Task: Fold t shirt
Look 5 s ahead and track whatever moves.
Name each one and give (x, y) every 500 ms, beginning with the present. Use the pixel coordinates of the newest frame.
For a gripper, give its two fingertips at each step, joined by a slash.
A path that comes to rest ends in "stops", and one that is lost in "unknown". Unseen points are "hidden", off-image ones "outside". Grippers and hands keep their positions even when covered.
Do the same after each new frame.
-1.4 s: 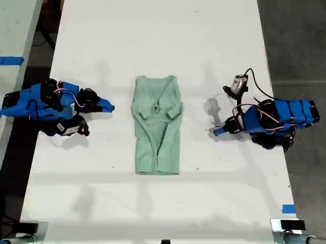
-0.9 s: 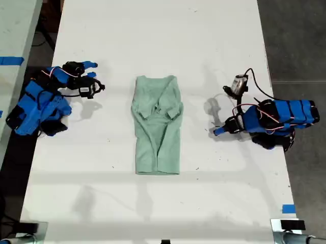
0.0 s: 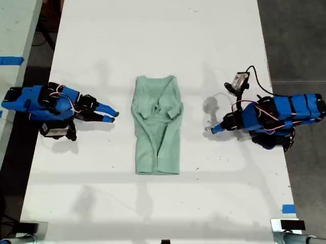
light green t-shirt: (157, 125) (157, 125) (157, 125) (158, 125) (159, 125) (160, 125) (160, 125) (159, 126) (158, 127) (156, 104) (154, 101)
left gripper: (119, 114)/(114, 120) (118, 117)/(113, 124) (130, 117)/(121, 126) (157, 146)/(143, 145) (151, 150)/(145, 148) (150, 152)/(147, 150) (151, 154)/(145, 151) (154, 159)/(148, 155) (152, 157)/(150, 155) (140, 97)/(137, 97) (139, 75)/(126, 79)
right gripper: (211, 132)/(214, 131) (175, 146)/(177, 143) (169, 154)/(172, 151) (171, 159)/(176, 155) (172, 162)/(177, 158) (176, 162)/(180, 160) (179, 162)/(181, 160) (179, 162)/(181, 160) (173, 158)/(175, 156) (164, 98)/(166, 97) (170, 89)/(173, 86)

